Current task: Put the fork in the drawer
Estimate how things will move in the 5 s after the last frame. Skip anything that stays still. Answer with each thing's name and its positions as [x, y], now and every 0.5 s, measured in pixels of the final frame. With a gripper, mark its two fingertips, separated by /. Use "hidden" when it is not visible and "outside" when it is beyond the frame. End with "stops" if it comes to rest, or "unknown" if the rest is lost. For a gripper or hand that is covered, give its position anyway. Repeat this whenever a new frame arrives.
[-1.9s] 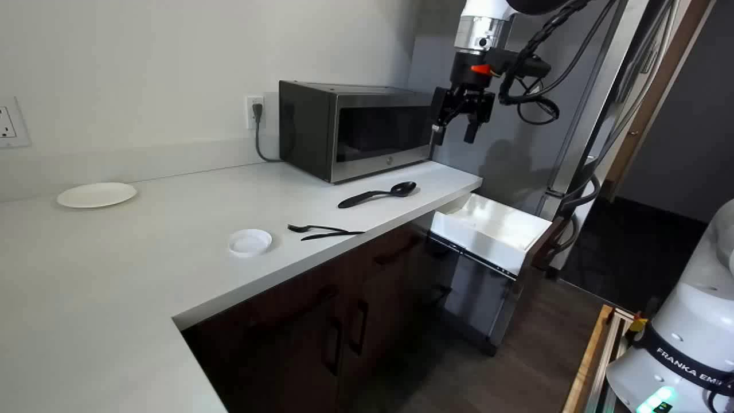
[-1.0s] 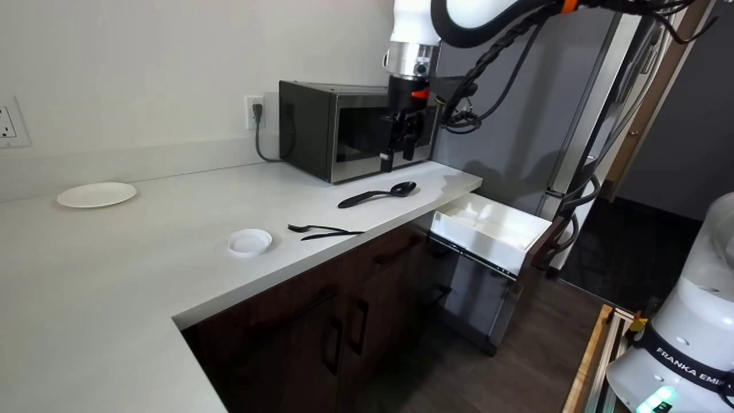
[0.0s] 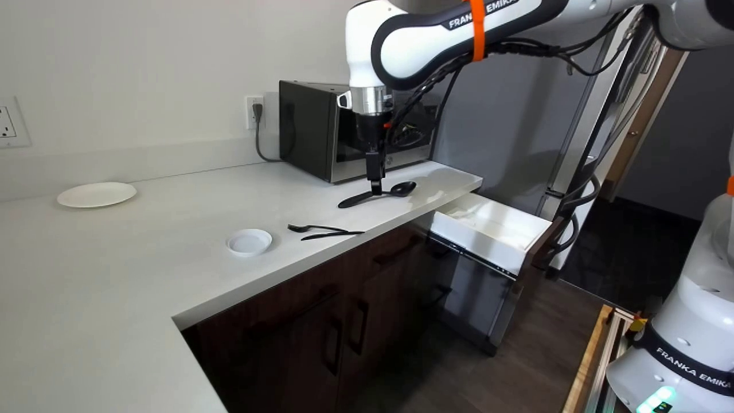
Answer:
black plastic fork: [315, 228] [315, 228] [315, 228] [315, 228] [315, 228] [315, 228] [315, 227] [317, 215] [342, 197] [387, 184] [404, 180]
gripper: [381, 177]/[378, 193] [374, 184]/[371, 202] [356, 198]/[356, 215] [341, 210]/[341, 229] [336, 210]/[335, 229] [326, 216]/[324, 233] [322, 224]/[321, 230] [321, 225]/[321, 226] [342, 197]/[342, 198] [403, 187]/[403, 187] [399, 187]/[399, 188]

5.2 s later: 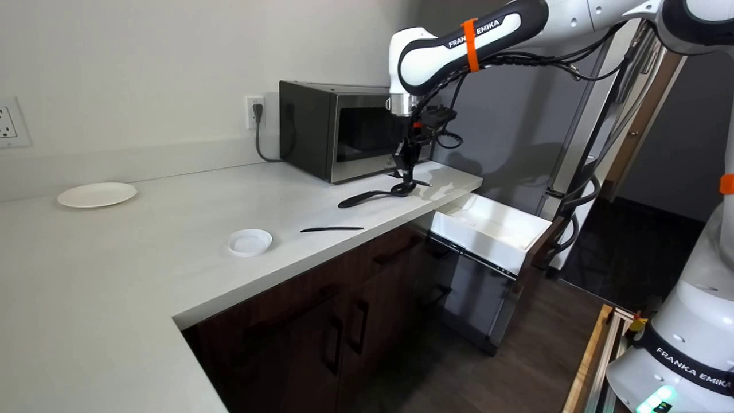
black plastic fork: [407, 179] [439, 184] [472, 189] [495, 195] [478, 207] [466, 217] stops
gripper: [410, 180]/[409, 181] [470, 171]/[469, 172] [496, 189]/[495, 189] [506, 201]/[504, 201] [507, 195]/[489, 197] [486, 172]/[460, 177] [455, 173]/[430, 180] [446, 174]/[424, 183] [411, 185]/[397, 198] [400, 183]/[391, 196] [369, 184]/[370, 197]

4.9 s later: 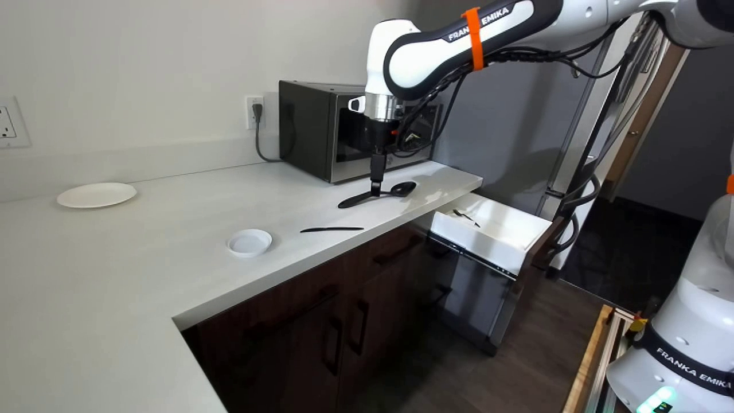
black plastic knife: [331, 228] [331, 228] [331, 228] [331, 228] [331, 228] [331, 228] [331, 228] [330, 228] [349, 200] [418, 182] [476, 185]
gripper: [377, 182]/[376, 195] [366, 187]/[368, 201] [354, 200]/[361, 215] [348, 200]/[355, 217] [333, 210]/[339, 226] [333, 215]/[338, 229] [334, 221]/[338, 231] [334, 227]/[335, 230] [349, 194]/[349, 196] [421, 183]/[421, 184] [489, 179]/[488, 181]

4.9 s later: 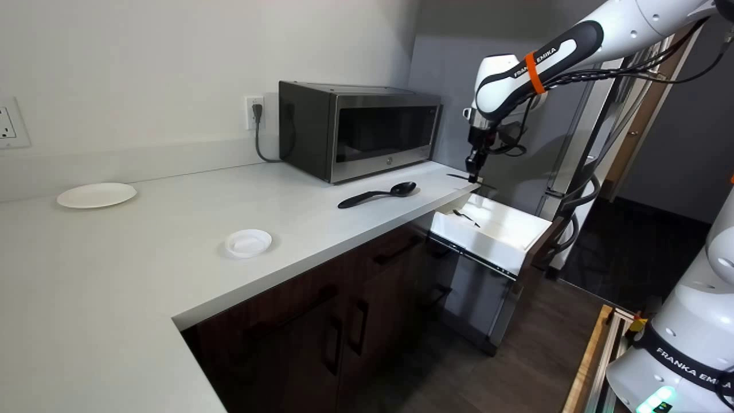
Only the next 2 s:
black plastic knife: [471, 181] [488, 196] [499, 210] hidden hidden
gripper: [474, 180]/[472, 182] [506, 190]/[504, 191] [500, 211]/[498, 212] [502, 212]/[493, 216] [473, 179]/[461, 186]

